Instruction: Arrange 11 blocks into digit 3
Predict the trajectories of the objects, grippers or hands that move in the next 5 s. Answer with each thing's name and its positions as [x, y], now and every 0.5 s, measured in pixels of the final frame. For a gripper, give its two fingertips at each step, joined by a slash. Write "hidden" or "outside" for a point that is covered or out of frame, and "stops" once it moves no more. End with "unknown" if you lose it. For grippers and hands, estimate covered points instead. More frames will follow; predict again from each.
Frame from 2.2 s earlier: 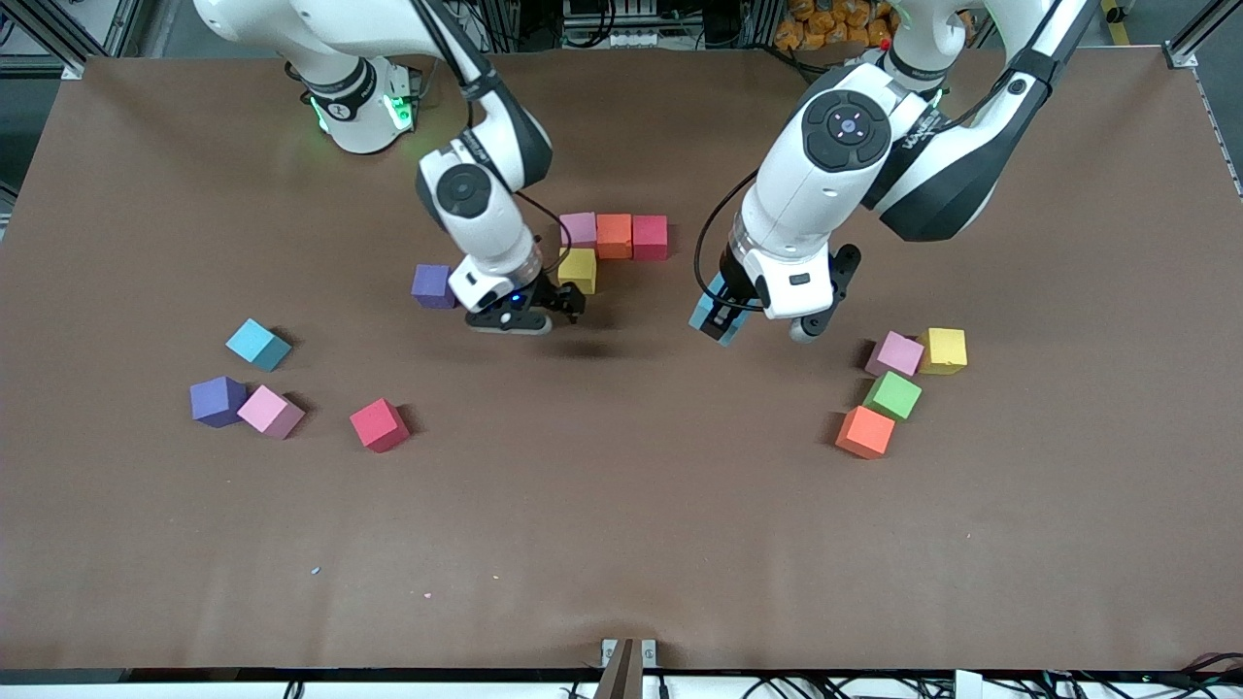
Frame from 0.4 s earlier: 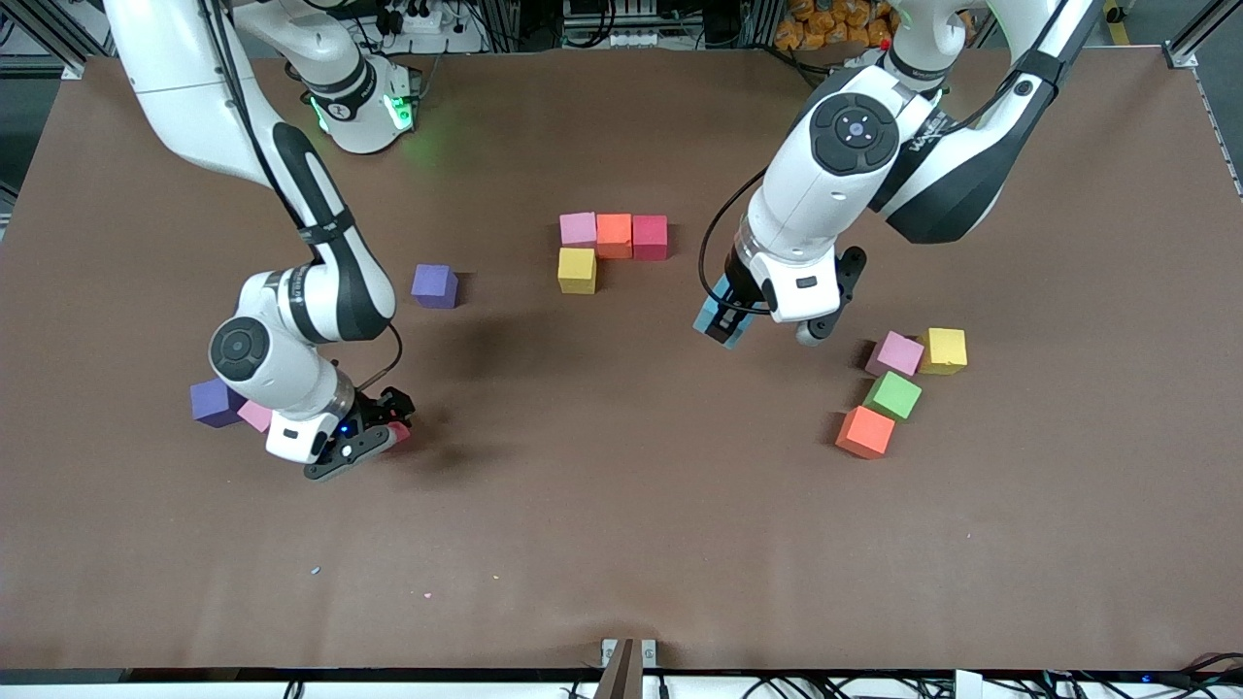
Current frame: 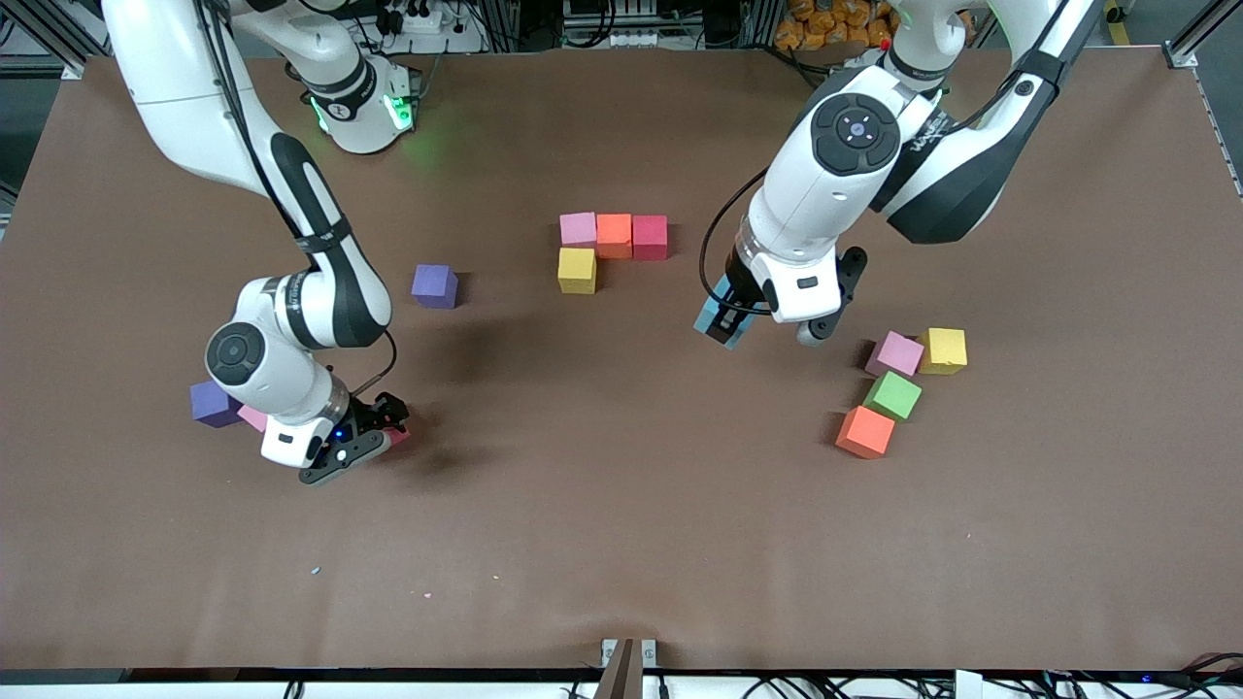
red block: [381, 425] [381, 425] [381, 425] [381, 425] [382, 425] [385, 425] [385, 426] [401, 424] [435, 415] [505, 372] [577, 326]
robot's right gripper: [351, 456]/[399, 429] [356, 451]/[403, 426] [358, 447]/[404, 421] [361, 444]/[407, 419] [368, 443]/[406, 422] [372, 442]/[404, 425] [372, 443]/[404, 425] [378, 444]/[410, 425] [418, 427]/[451, 410] [518, 369]/[553, 359] [560, 332]/[595, 326]

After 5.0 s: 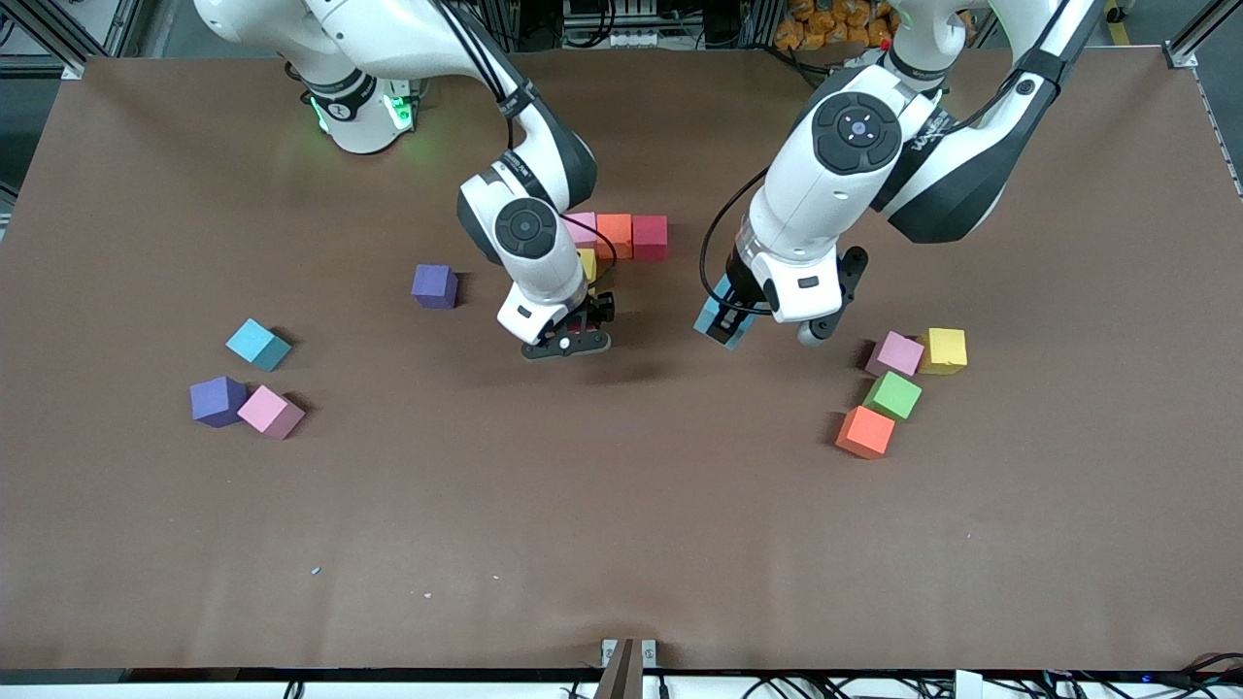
light blue block: [726, 315] [726, 315] [726, 315] [726, 315] [726, 315] [726, 315] [726, 315] [728, 313] [711, 310] [685, 305] [658, 301]
robot's left gripper: [717, 334]/[734, 303] [717, 333]/[734, 303] [716, 333]/[735, 304] [716, 333]/[735, 304] [716, 333]/[735, 304] [716, 333]/[735, 304] [717, 332]/[736, 303] [718, 331]/[736, 302] [719, 325]/[738, 296] [702, 311]/[717, 280] [651, 310]/[657, 279]
robot's right gripper: [560, 332]/[595, 326] [557, 327]/[592, 323] [562, 318]/[596, 315] [562, 315]/[595, 313] [560, 315]/[594, 312] [560, 315]/[593, 313] [561, 312]/[597, 309] [556, 311]/[604, 308] [537, 319]/[588, 319] [471, 349]/[526, 345] [416, 379]/[471, 369]

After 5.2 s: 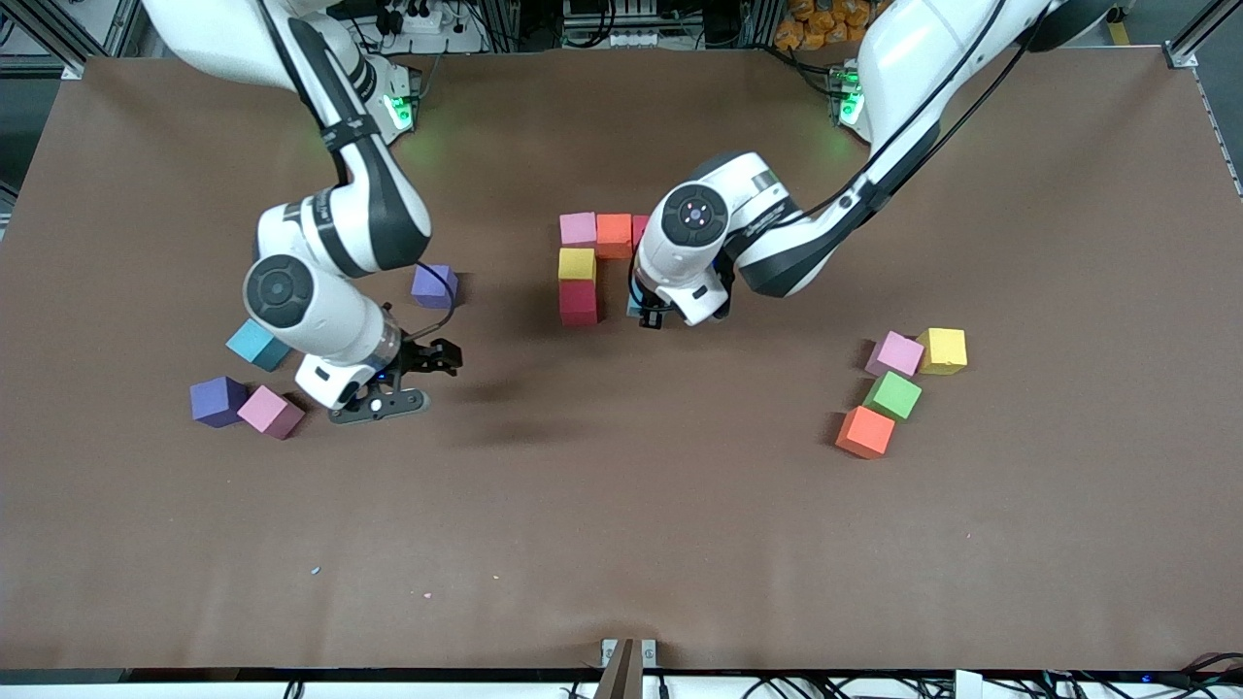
light blue block: [649, 299] [642, 302] [634, 305] [627, 306] [620, 305] stops
robot's left gripper: [646, 314]/[649, 284] [640, 316]/[638, 287] [632, 321]/[628, 293] [626, 323]/[624, 296] [619, 317]/[618, 291] [617, 319]/[616, 292] [612, 319]/[611, 293] [612, 329]/[610, 287] stops
robot's right gripper: [398, 381]/[453, 370] [380, 366]/[434, 356] [379, 341]/[431, 333] [391, 325]/[440, 317] [383, 327]/[432, 320] [359, 348]/[409, 336] [387, 330]/[435, 320] [406, 313]/[452, 305] [409, 306]/[455, 300] stops

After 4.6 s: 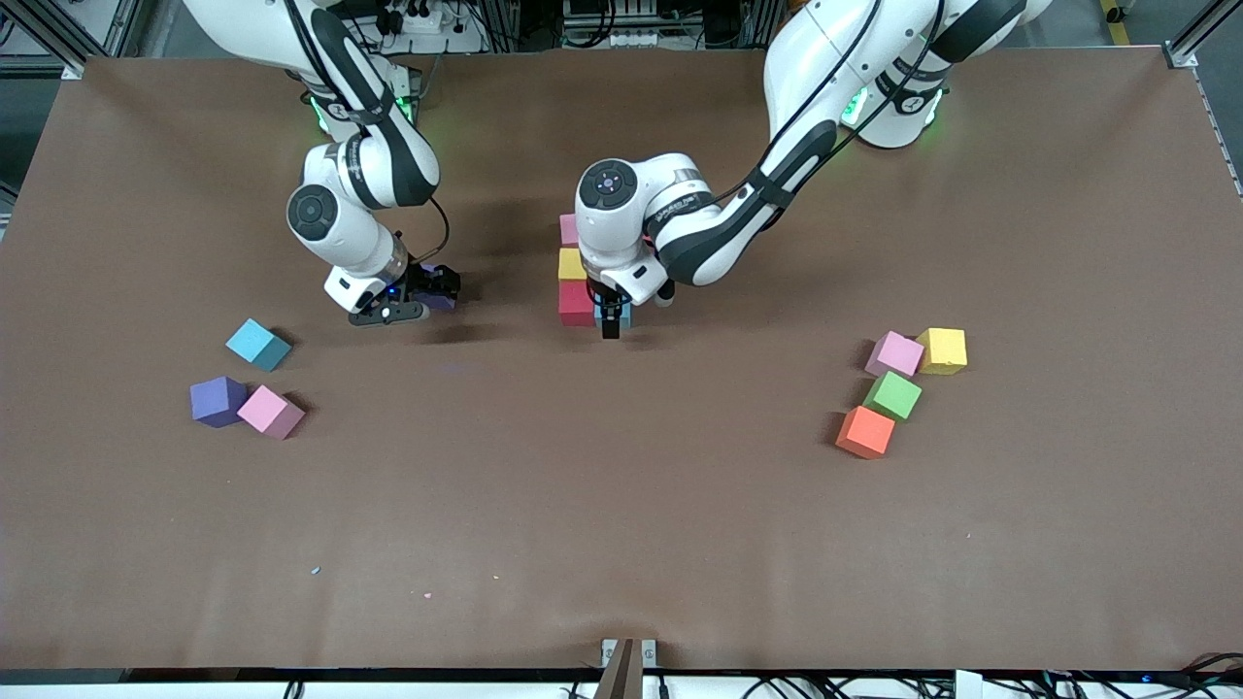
purple block: [435, 287] [435, 287] [435, 287] [446, 309] [459, 333] [501, 346] [549, 359] [572, 353] [575, 347] stops
robot's left gripper: [611, 332]/[611, 287] [614, 332]/[613, 286] [619, 333]/[618, 287] [635, 341]/[635, 293] [670, 365]/[674, 315] [723, 399]/[736, 347] [794, 428]/[831, 387] [811, 413]/[869, 402] [833, 411]/[892, 417] [836, 422]/[893, 431] [850, 428]/[905, 436]
robot's right gripper: [407, 300]/[452, 294] [414, 300]/[449, 295] [420, 301]/[447, 297] [430, 317]/[457, 312] [450, 345]/[478, 336] [488, 382]/[518, 375] [542, 371]/[572, 369] [557, 362]/[585, 362] stops

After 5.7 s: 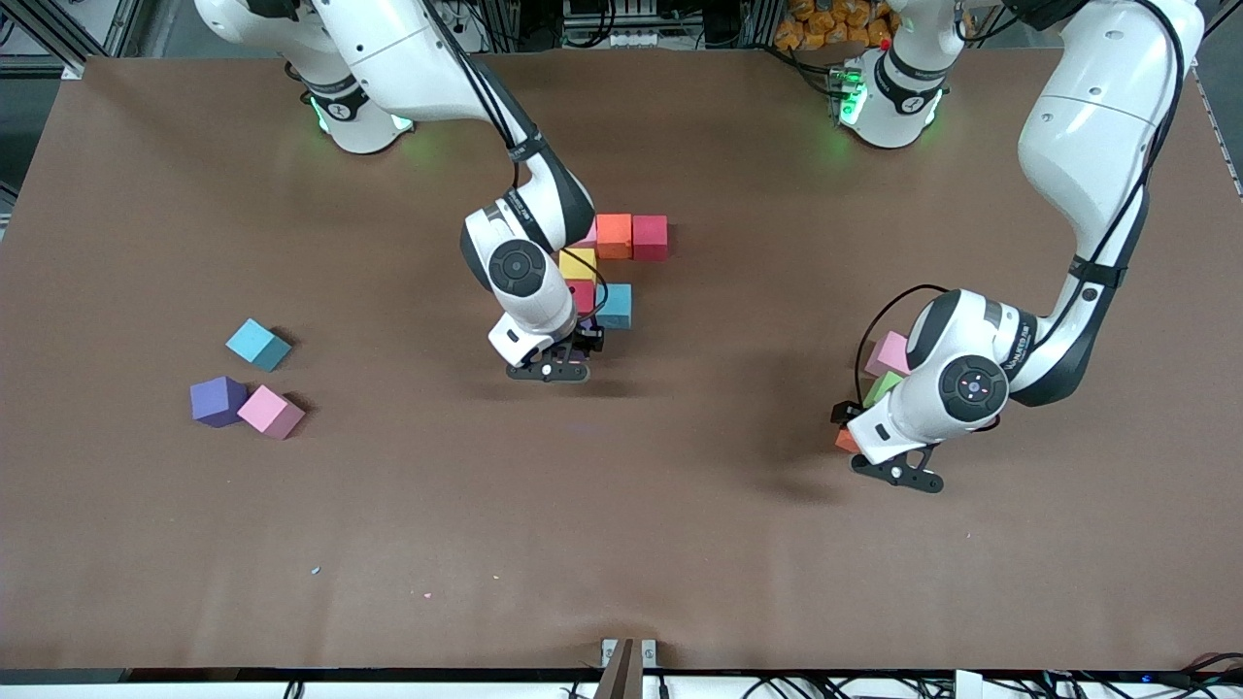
orange block: [864, 433] [864, 433] [864, 433] [863, 433] [854, 430] [825, 419] [796, 407] [769, 394] [752, 379] [747, 359] [728, 341]
robot's left gripper: [845, 426]/[899, 440] [838, 422]/[890, 440] [838, 420]/[889, 440] [842, 422]/[884, 439] [846, 427]/[878, 439] [827, 431]/[861, 433] [780, 419]/[810, 404] [759, 402]/[782, 377] [744, 389]/[758, 358] [744, 376]/[744, 341] [723, 349]/[717, 316]
robot's right gripper: [556, 352]/[585, 352] [547, 349]/[595, 349] [530, 355]/[581, 357] [452, 393]/[505, 388] [370, 430]/[423, 413] [285, 455]/[336, 424] [260, 457]/[302, 414] [243, 448]/[282, 404] [238, 440]/[276, 397] [248, 433]/[284, 391] [254, 432]/[289, 390]

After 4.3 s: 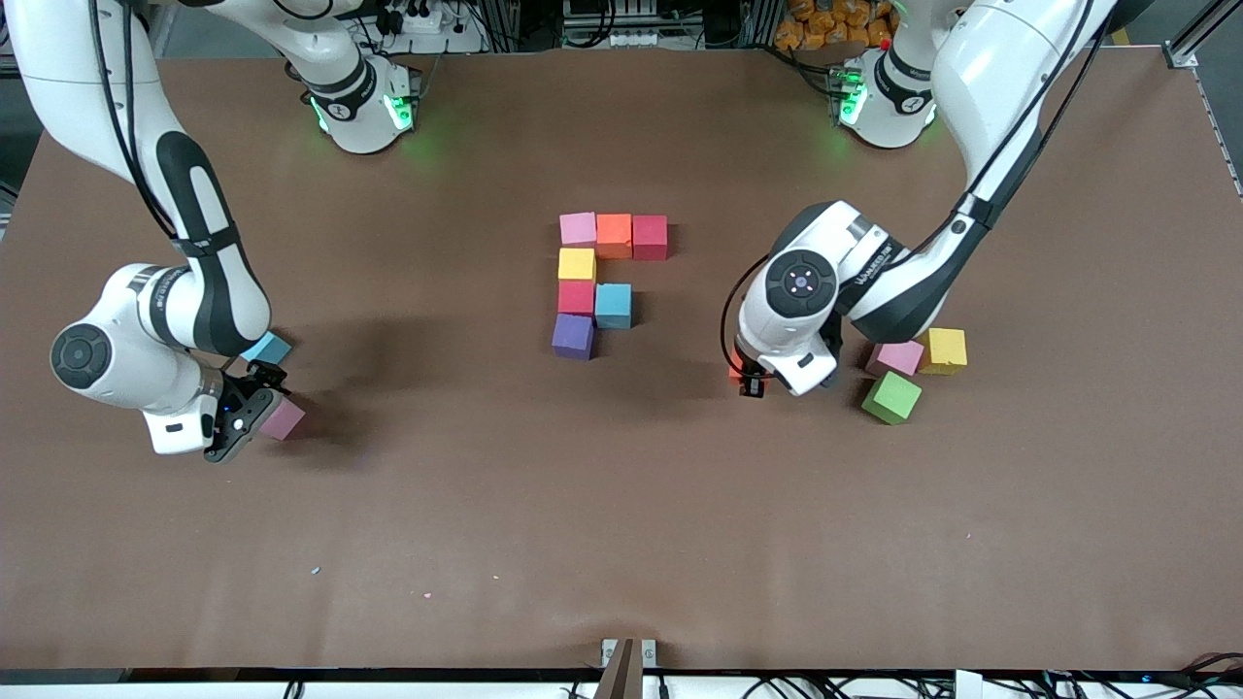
orange block: [752, 367] [737, 345] [711, 332] [686, 320] [670, 313] [661, 310] [655, 309] stops
pink block: [272, 412] [272, 412] [274, 412] [275, 412] [291, 413] [316, 414] [354, 414] [416, 407] [482, 390] [527, 376] [545, 376]
robot's left gripper: [746, 383]/[750, 348] [734, 360]/[729, 327] [710, 346]/[703, 314] [684, 335]/[679, 304] [665, 324]/[662, 293] [654, 321]/[651, 291] [650, 321]/[649, 292] stops
robot's right gripper: [245, 435]/[281, 393] [253, 433]/[288, 391] [255, 432]/[290, 391] [263, 432]/[292, 397] [272, 430]/[293, 404] [289, 435]/[312, 410] [342, 430]/[367, 408] [404, 420]/[431, 402] [469, 400]/[498, 390] [509, 382]/[538, 382] [536, 377]/[565, 381]

